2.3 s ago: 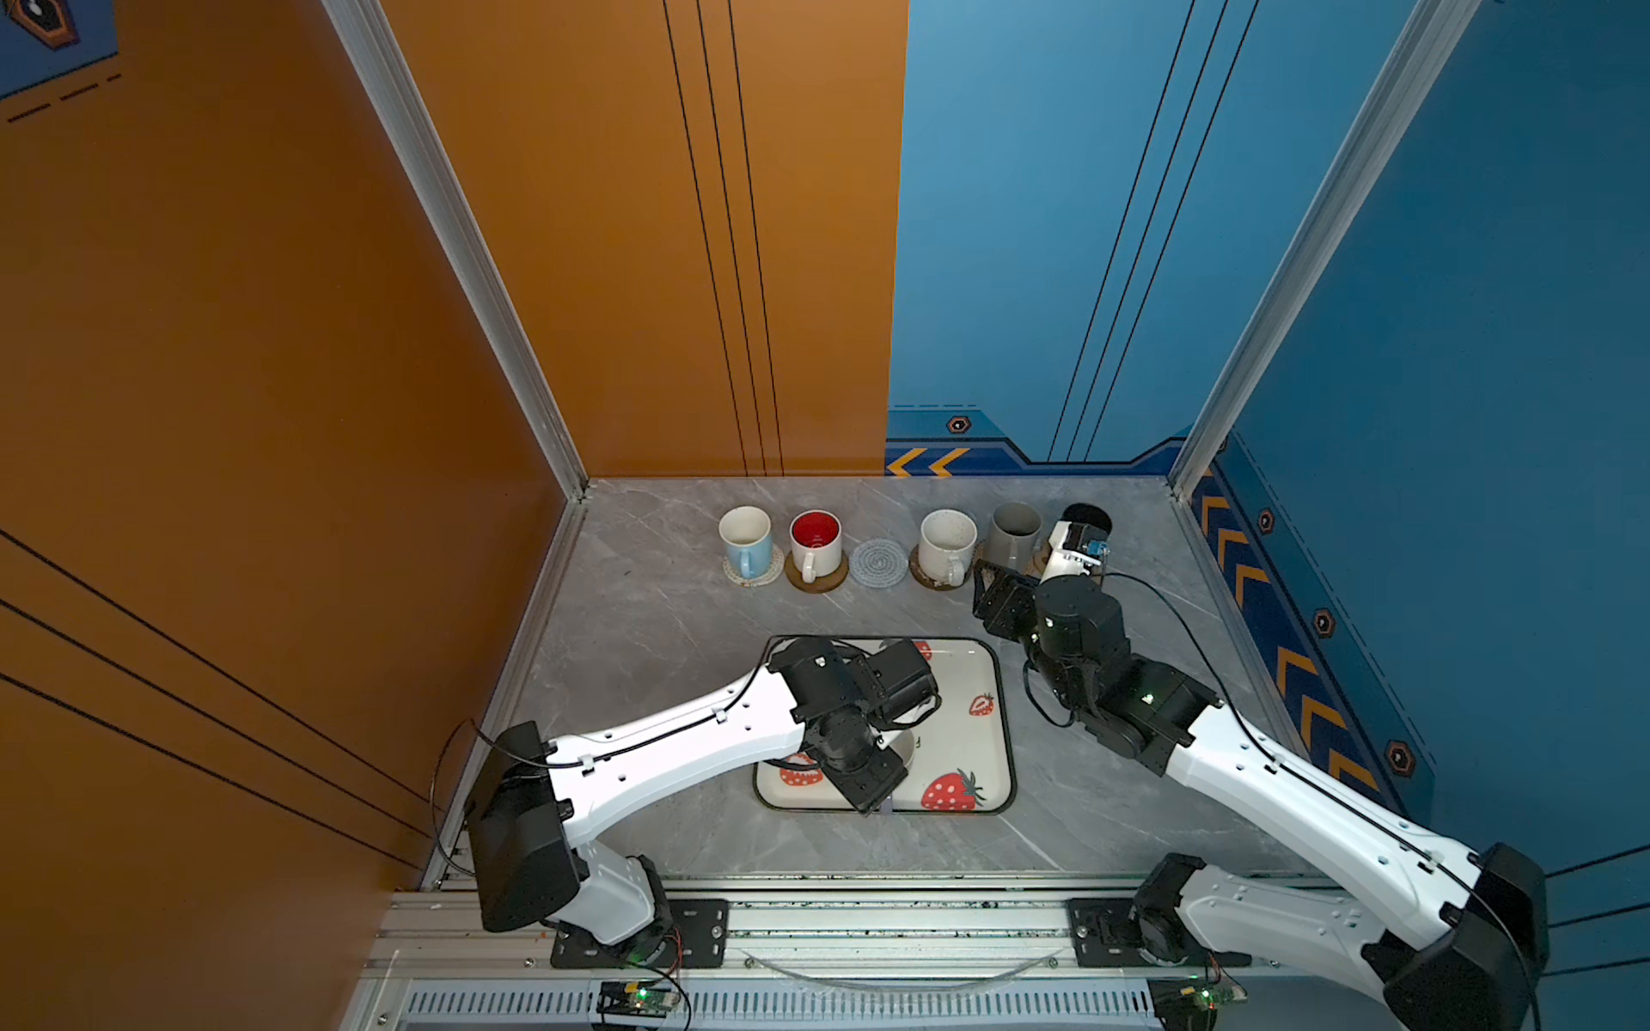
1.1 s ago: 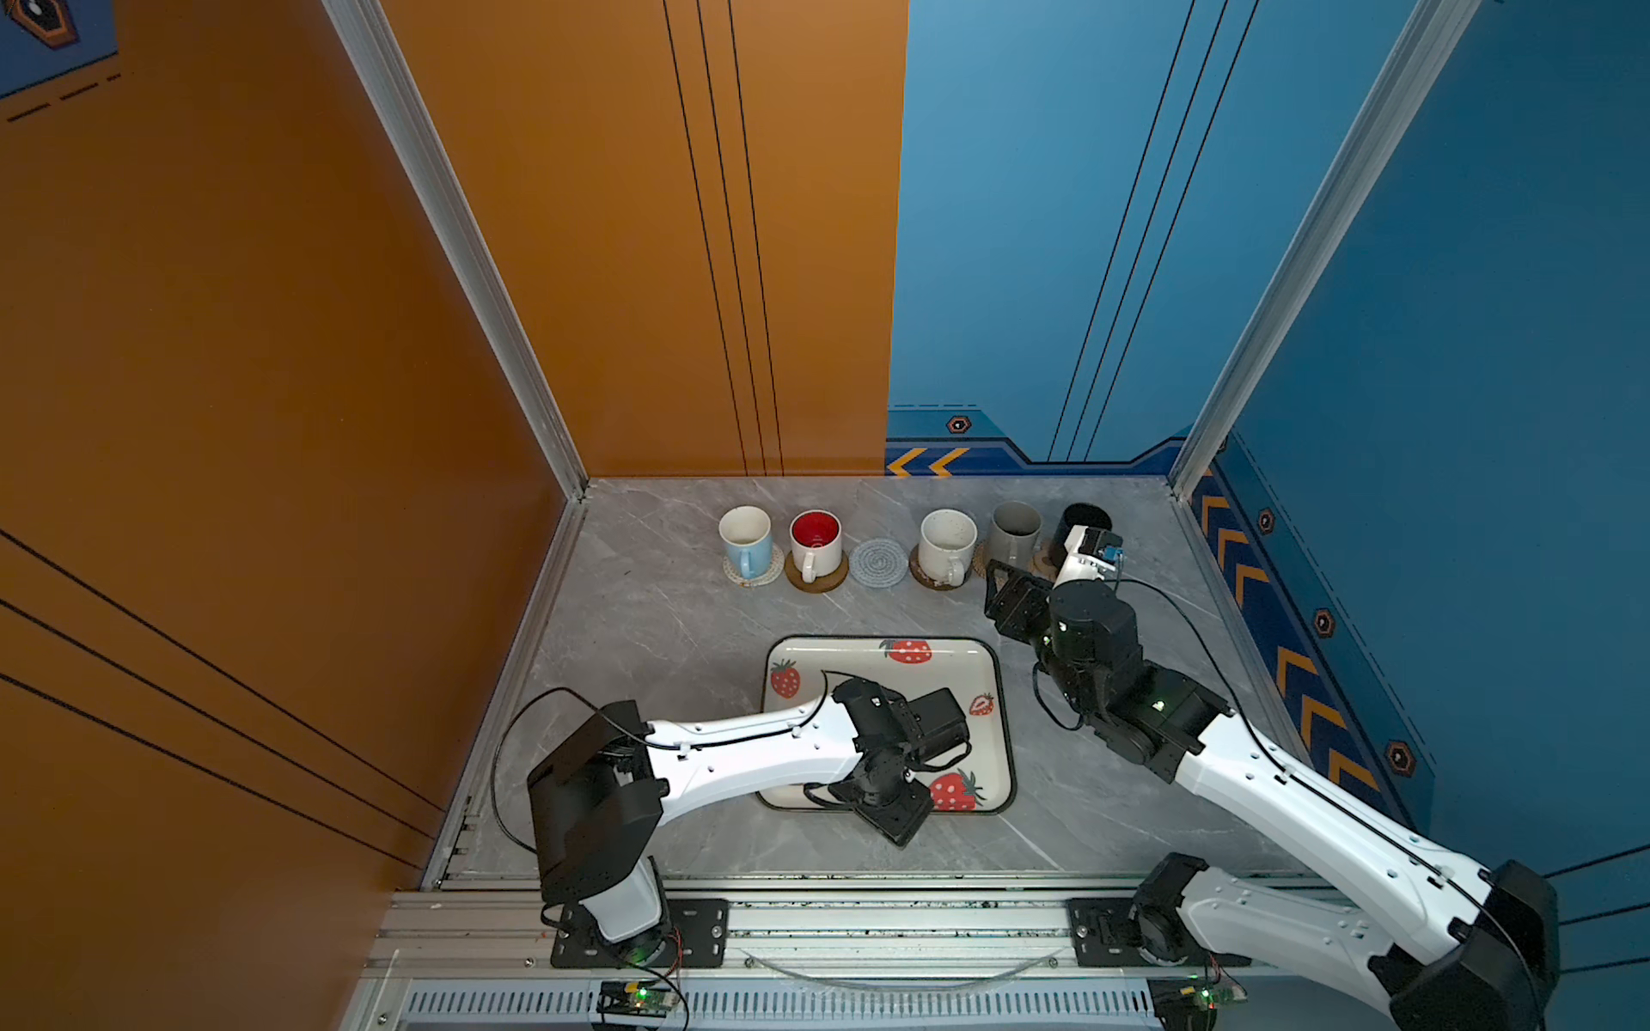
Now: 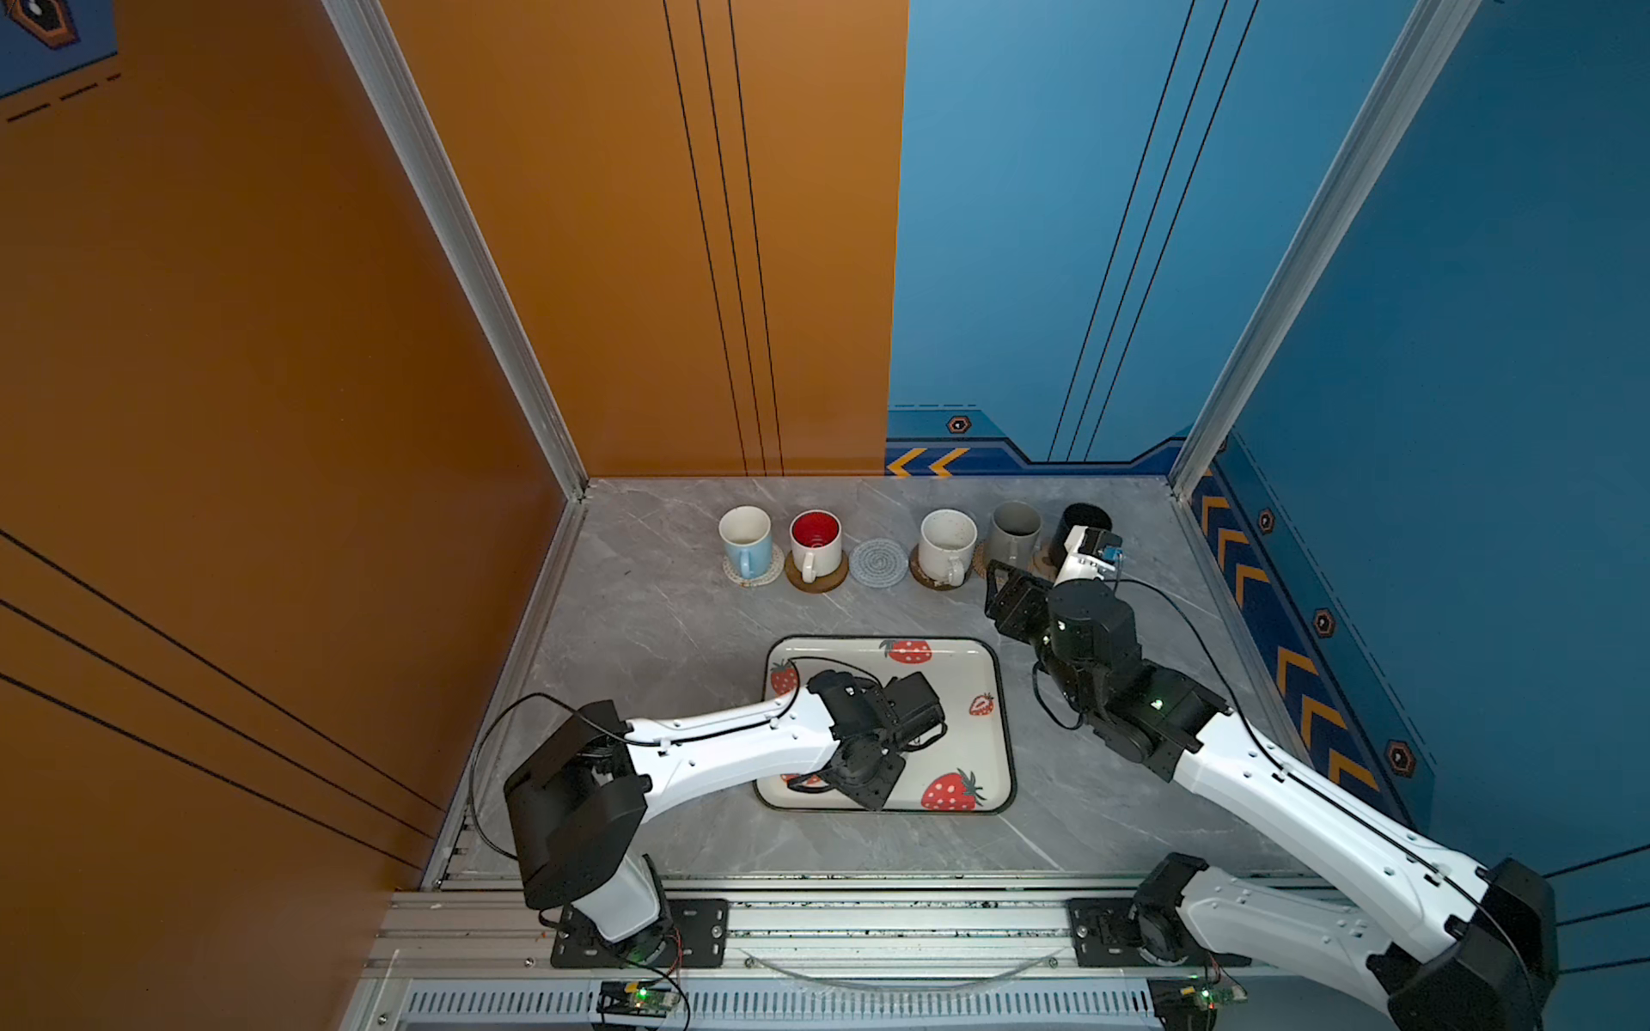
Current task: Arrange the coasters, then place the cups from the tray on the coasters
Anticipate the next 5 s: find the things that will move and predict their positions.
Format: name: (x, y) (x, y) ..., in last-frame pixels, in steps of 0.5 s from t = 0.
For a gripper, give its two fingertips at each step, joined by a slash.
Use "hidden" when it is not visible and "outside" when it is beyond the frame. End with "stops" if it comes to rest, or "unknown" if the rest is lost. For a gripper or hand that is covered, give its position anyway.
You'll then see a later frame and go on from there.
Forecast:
robot's left gripper: (847, 772)/(871, 788) (850, 775)/(871, 789) (855, 779)/(872, 790) (861, 782)/(869, 787) (861, 782)/(869, 787) (858, 780)/(866, 785) (857, 771)/(865, 775) (849, 760)/(857, 764) (853, 735)/(861, 738) (857, 712)/(866, 715) (860, 688)/(868, 691)

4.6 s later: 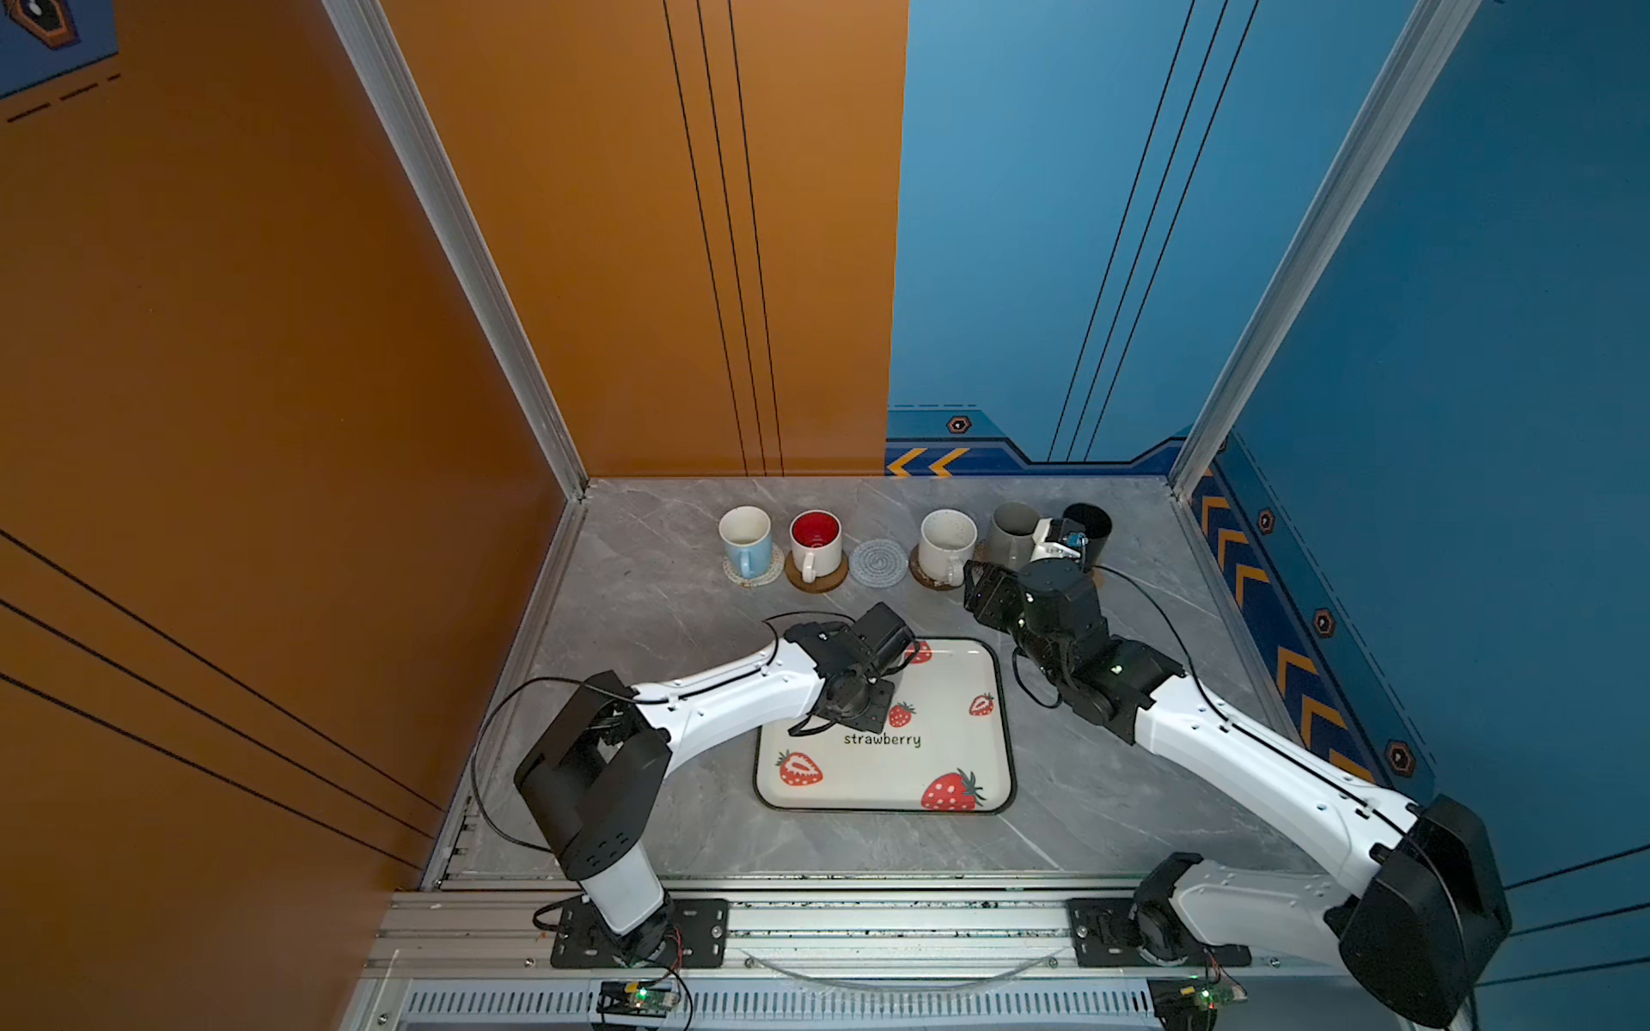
robot's left gripper: (857, 707)/(865, 710) (863, 681)/(871, 683) (867, 652)/(876, 654) (876, 624)/(884, 626) (871, 613)/(879, 615) (867, 604)/(874, 605) (866, 594)/(874, 595) (866, 581)/(873, 583) stops
robot's right gripper: (970, 567)/(1008, 582) (976, 558)/(1013, 575) (984, 559)/(1020, 577) (989, 560)/(1025, 580) (1003, 564)/(1039, 584) (1010, 561)/(1045, 582) (1017, 560)/(1052, 582) (1022, 558)/(1056, 580) stops

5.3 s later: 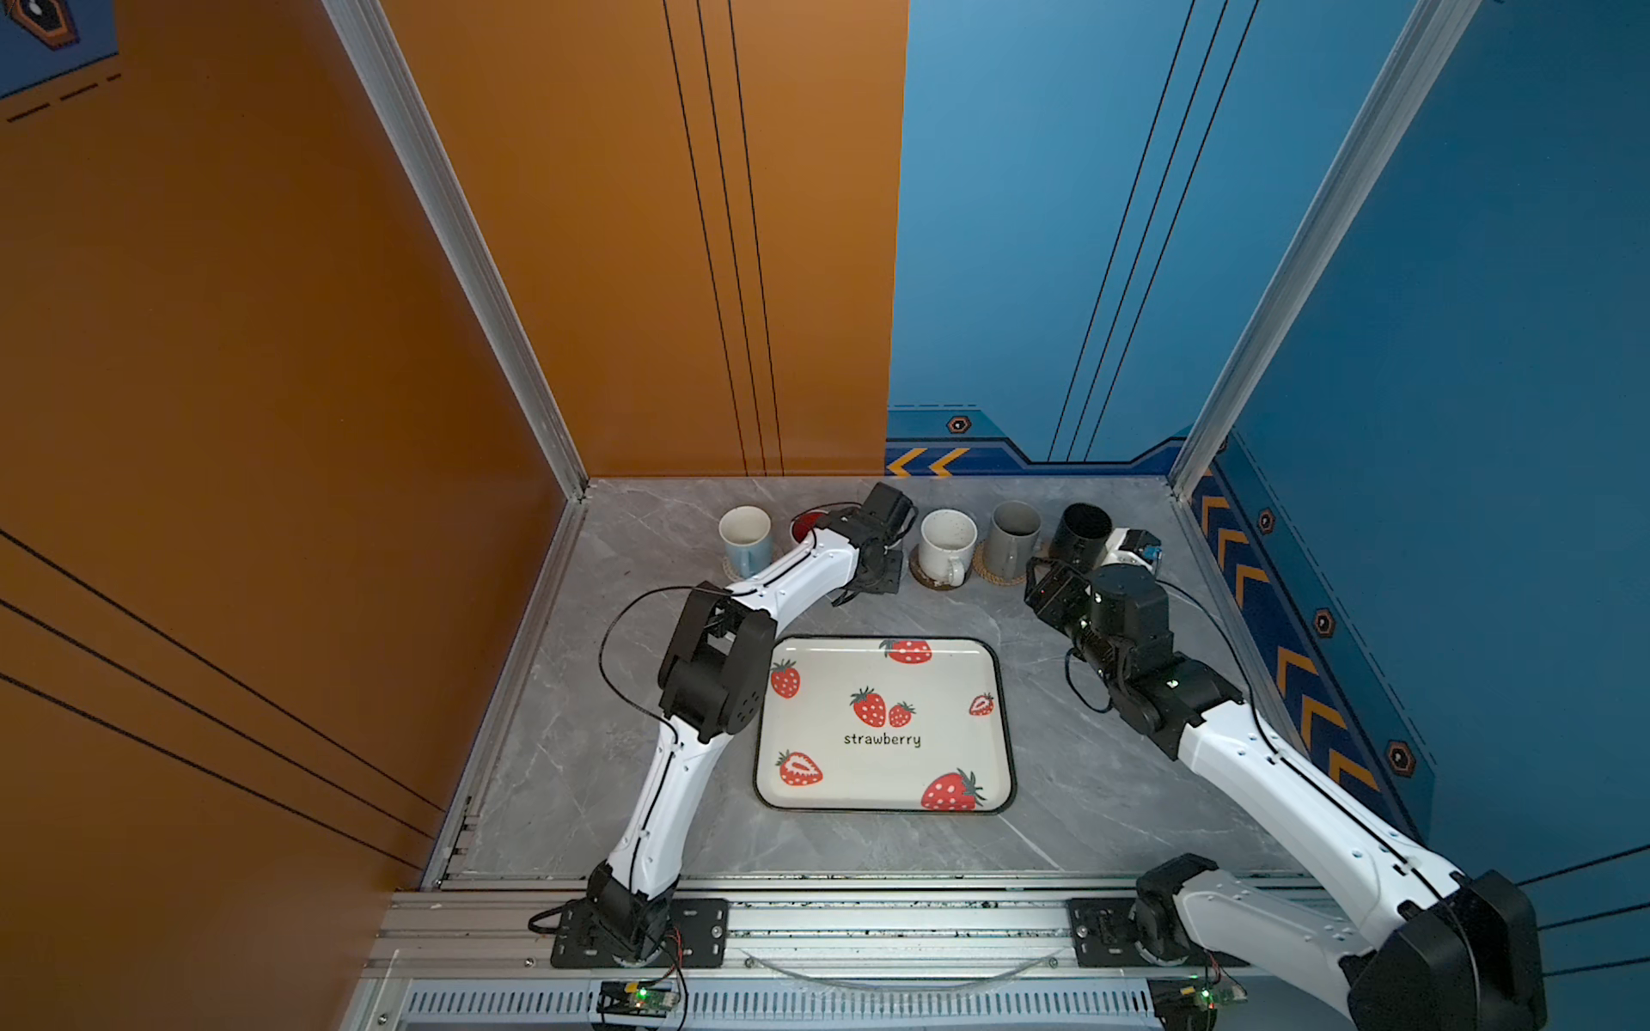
robot's left gripper: (869, 577)/(876, 578) (870, 576)/(877, 577) (869, 576)/(879, 577) (870, 573)/(885, 575) (866, 567)/(890, 570) (865, 556)/(899, 562) (817, 556)/(877, 573) (701, 572)/(767, 576) (629, 611)/(696, 601) (609, 617)/(674, 602) (611, 604)/(675, 591)
robot's right gripper: (1033, 564)/(1067, 587) (1035, 564)/(1069, 587) (1038, 564)/(1072, 587) (1040, 563)/(1074, 586) (1040, 563)/(1074, 587) (1039, 565)/(1072, 588) (1013, 567)/(1053, 591) (1045, 560)/(1104, 590) (1109, 589)/(1179, 617) stops

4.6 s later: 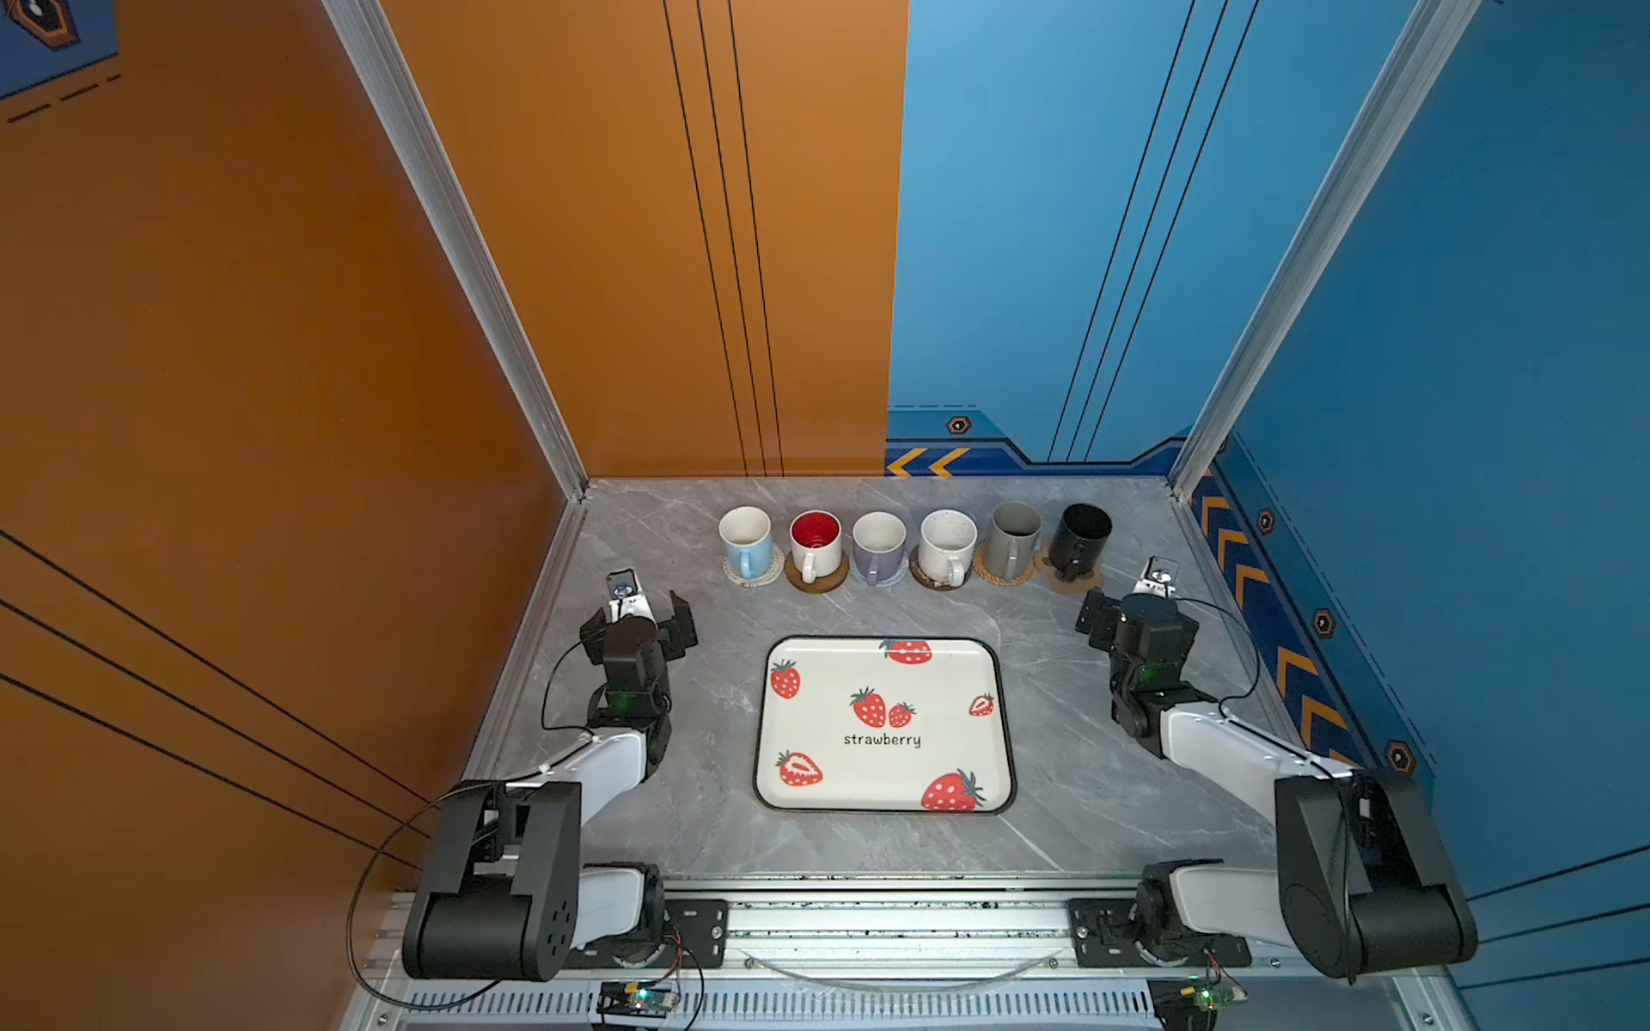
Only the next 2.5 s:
robot's left gripper: (606, 611)/(671, 596) (611, 602)/(676, 589) (621, 606)/(686, 597) (639, 625)/(702, 621) stops
robot's right gripper: (1100, 592)/(1168, 612) (1105, 588)/(1171, 609) (1098, 611)/(1163, 631) (1077, 620)/(1140, 631) stops

